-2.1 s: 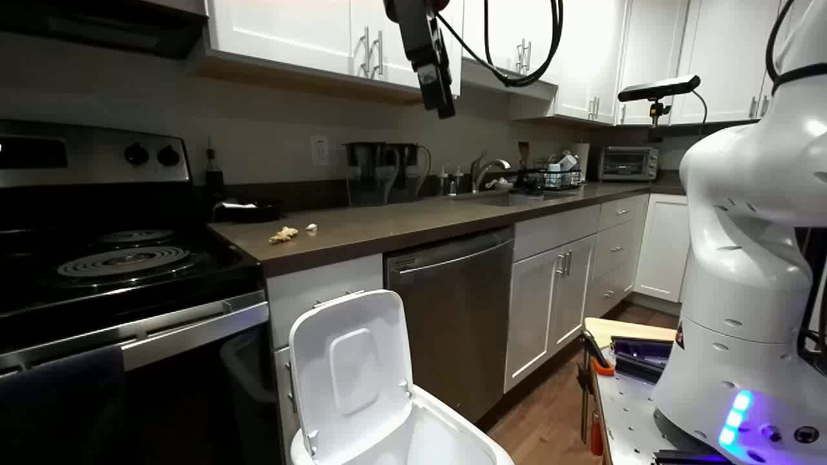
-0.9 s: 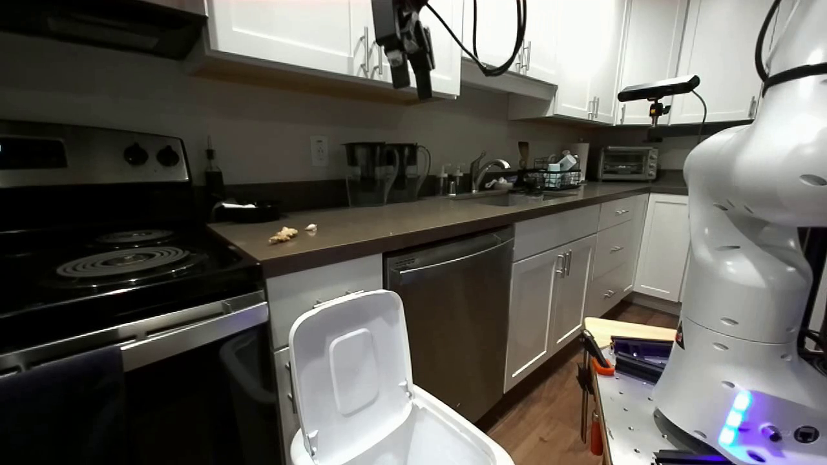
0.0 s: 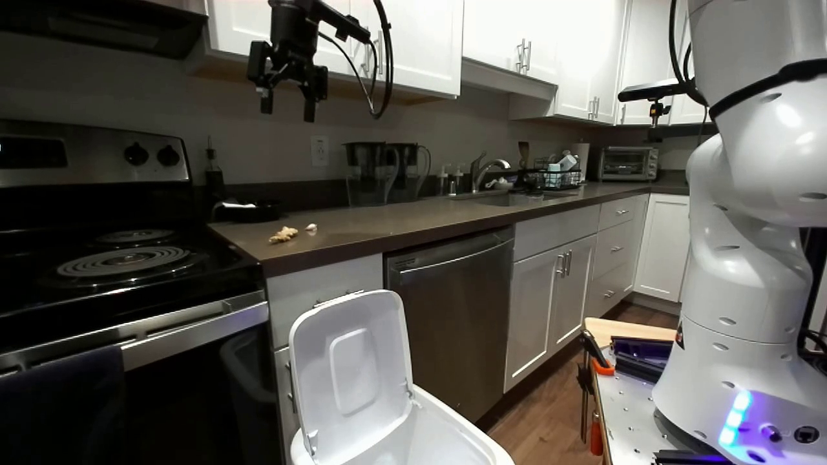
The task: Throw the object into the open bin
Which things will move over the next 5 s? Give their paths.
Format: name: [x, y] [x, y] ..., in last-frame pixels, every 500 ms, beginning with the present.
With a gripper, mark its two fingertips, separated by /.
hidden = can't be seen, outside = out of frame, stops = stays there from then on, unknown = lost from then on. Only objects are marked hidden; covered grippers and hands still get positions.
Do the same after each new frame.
gripper: [308, 122]/[269, 115] [296, 135]/[256, 130] [295, 162]/[251, 160] [298, 161]/[253, 156] [294, 180]/[249, 173] [307, 205]/[271, 200] [311, 222]/[287, 219] [306, 221]/[275, 216] [300, 233]/[276, 230] [292, 235]/[284, 233] [272, 212]/[271, 212]

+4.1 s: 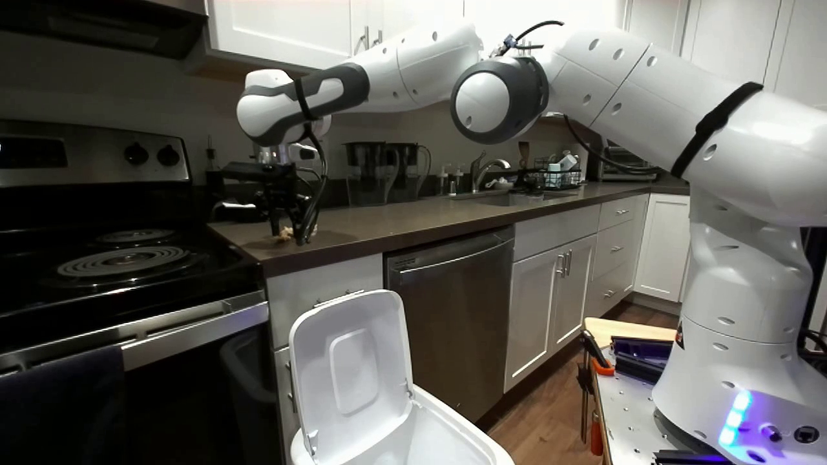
gripper: [298, 237]/[278, 234] [288, 230]/[284, 230] [274, 206]/[270, 206] [307, 210]/[288, 208] [318, 222]/[291, 218] [309, 231]/[287, 228] [308, 237]/[287, 234] [310, 235]/[283, 231] [308, 239]/[281, 233] [302, 238]/[286, 234] [300, 238]/[286, 234]

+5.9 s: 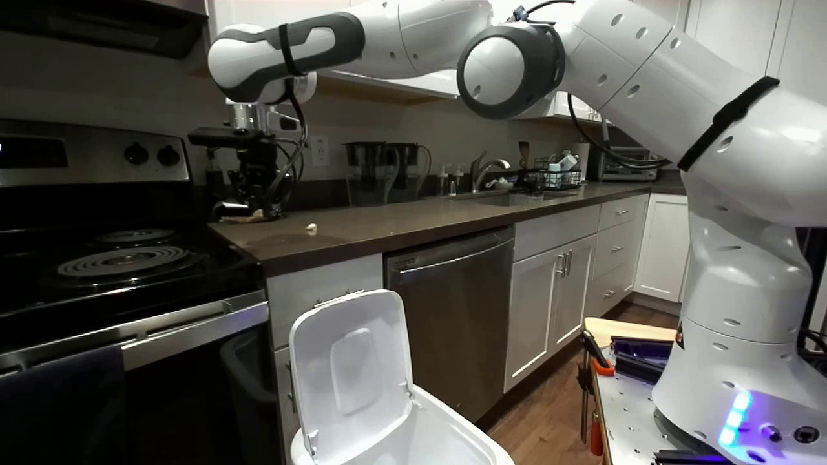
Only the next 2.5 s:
tan food scrap: [255, 217] [253, 229] [271, 234] [312, 235] [379, 303] [421, 369]
gripper: [274, 220]/[258, 218] [274, 233]/[256, 230] [291, 239]/[273, 236] [330, 238]/[310, 237] [401, 245]/[376, 246] [448, 233]/[400, 233]

